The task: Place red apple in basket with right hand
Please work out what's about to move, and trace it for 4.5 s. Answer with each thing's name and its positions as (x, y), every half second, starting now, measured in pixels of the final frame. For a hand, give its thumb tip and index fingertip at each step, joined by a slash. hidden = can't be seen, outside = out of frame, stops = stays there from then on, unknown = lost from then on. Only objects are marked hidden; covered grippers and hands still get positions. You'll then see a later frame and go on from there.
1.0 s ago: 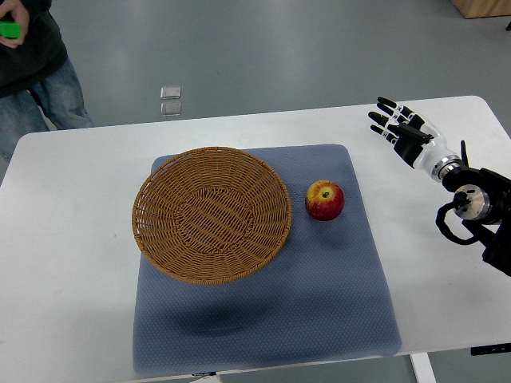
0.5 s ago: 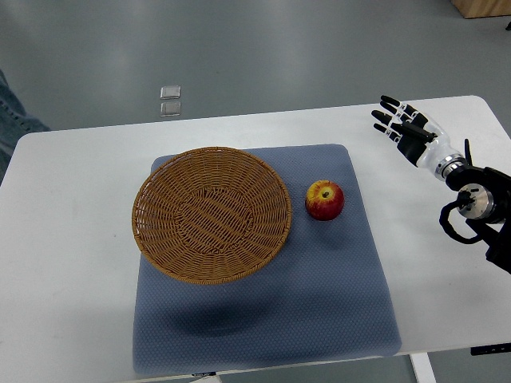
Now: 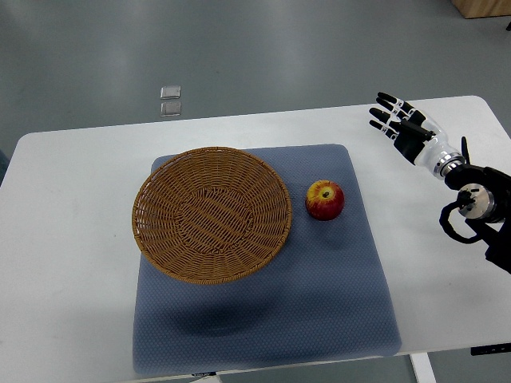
red apple: (325, 200) (325, 200) (325, 200) (325, 200) (326, 199) (327, 169) (266, 156) (213, 218) (211, 208) (227, 233)
right black and white robot hand: (390, 124)/(378, 94) (380, 127)/(366, 96) (329, 164)/(319, 132) (320, 205)/(302, 176) (322, 223)/(302, 195) (319, 191)/(303, 163) (261, 181)/(240, 152) (216, 241)/(188, 219) (218, 192)/(195, 160) (331, 122)/(335, 93)

